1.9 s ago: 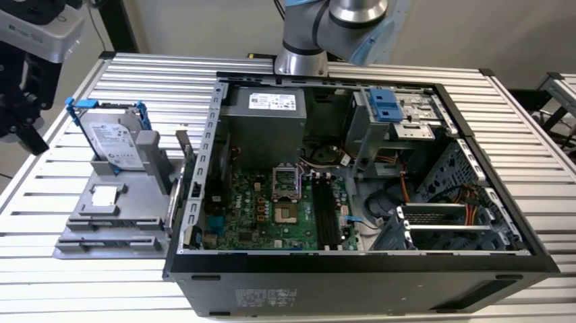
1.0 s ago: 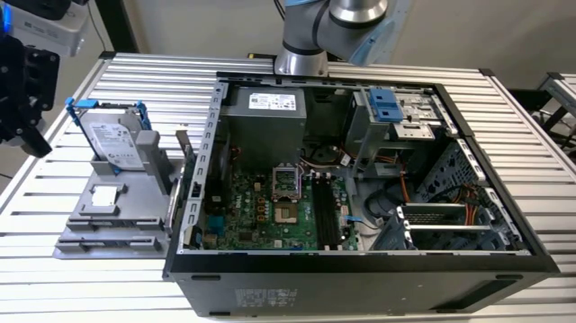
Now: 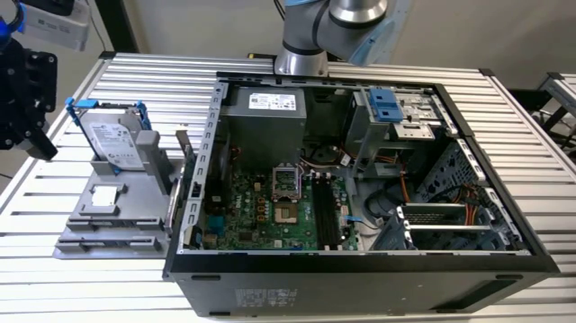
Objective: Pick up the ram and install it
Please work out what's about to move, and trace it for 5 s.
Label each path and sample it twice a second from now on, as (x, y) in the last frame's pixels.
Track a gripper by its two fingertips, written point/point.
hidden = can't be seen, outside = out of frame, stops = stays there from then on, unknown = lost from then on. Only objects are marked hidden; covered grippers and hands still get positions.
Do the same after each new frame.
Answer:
gripper: (46, 153)/(46, 153) (47, 154)/(47, 154) (47, 155)/(47, 155) (46, 155)/(46, 155) (46, 155)/(46, 155) (46, 155)/(46, 155) (46, 155)/(46, 155) (46, 155)/(46, 155) (56, 119)/(21, 180) stops

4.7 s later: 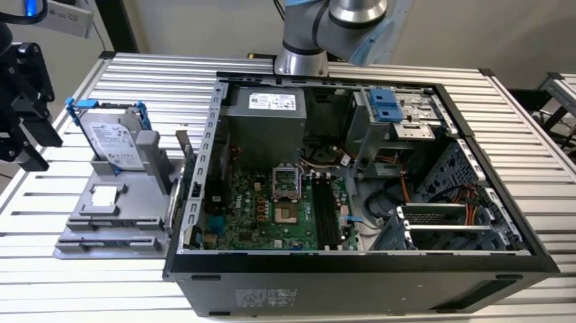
gripper: (56, 119)/(21, 180) (57, 118)/(23, 178) (58, 115)/(26, 176) (57, 116)/(26, 176) (59, 121)/(27, 181) (64, 125)/(33, 184) (65, 126)/(35, 186) (68, 130)/(39, 190) (71, 135)/(43, 194) (73, 138)/(46, 197) (75, 141)/(48, 200)

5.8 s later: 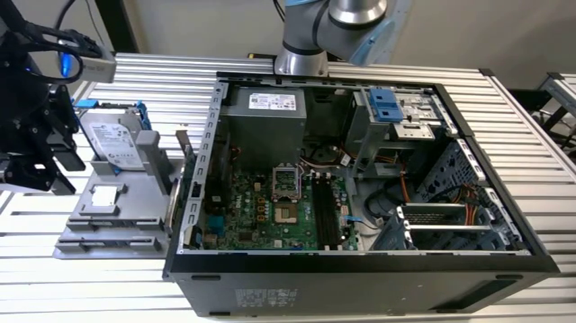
gripper: (79, 147)/(53, 205) (81, 150)/(56, 208) (83, 153)/(58, 210) (85, 155)/(61, 212) (87, 157)/(63, 214) (88, 159)/(65, 215) (90, 161)/(67, 216) (91, 163)/(69, 218) (93, 166)/(71, 221) (94, 169)/(73, 224) (96, 173)/(74, 228)

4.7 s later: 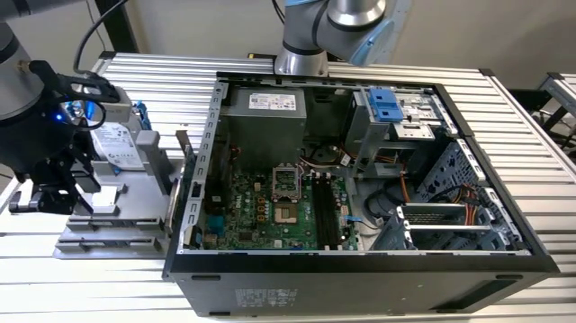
gripper: (95, 171)/(73, 225) (96, 175)/(75, 229) (97, 180)/(76, 236) (98, 186)/(77, 242) (99, 192)/(77, 248) (100, 195)/(79, 251) (102, 197)/(80, 253) (104, 200)/(81, 255) (106, 202)/(84, 257) (108, 205)/(87, 260) (109, 206)/(89, 260)

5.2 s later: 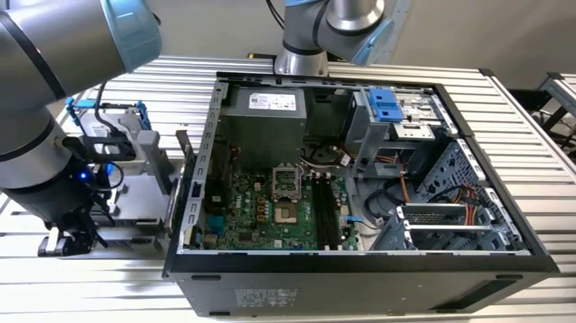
gripper: (110, 207)/(89, 261) (111, 207)/(91, 261) (112, 209)/(93, 262) (113, 210)/(94, 264) (114, 211)/(95, 264) (114, 213)/(96, 265) (114, 213)/(96, 265) (109, 241)/(109, 241) stops

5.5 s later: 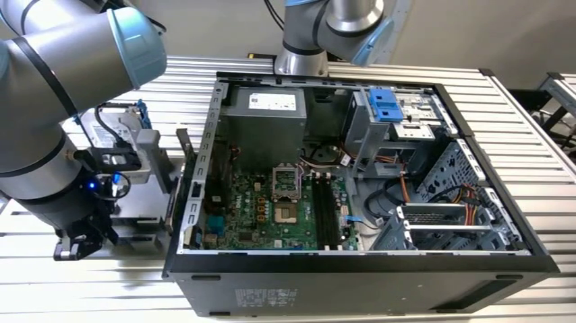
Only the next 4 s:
RAM stick: (108, 241) (107, 241) (106, 239) (104, 237) (100, 231) (95, 224) (91, 217) (85, 209) (76, 197)
gripper: (109, 241)/(109, 241) (109, 241)/(109, 241) (107, 238)/(107, 238) (105, 236)/(105, 236) (102, 232)/(102, 232) (96, 226)/(96, 226) (88, 216)/(88, 216) (81, 207)/(81, 207) (73, 197)/(73, 197)

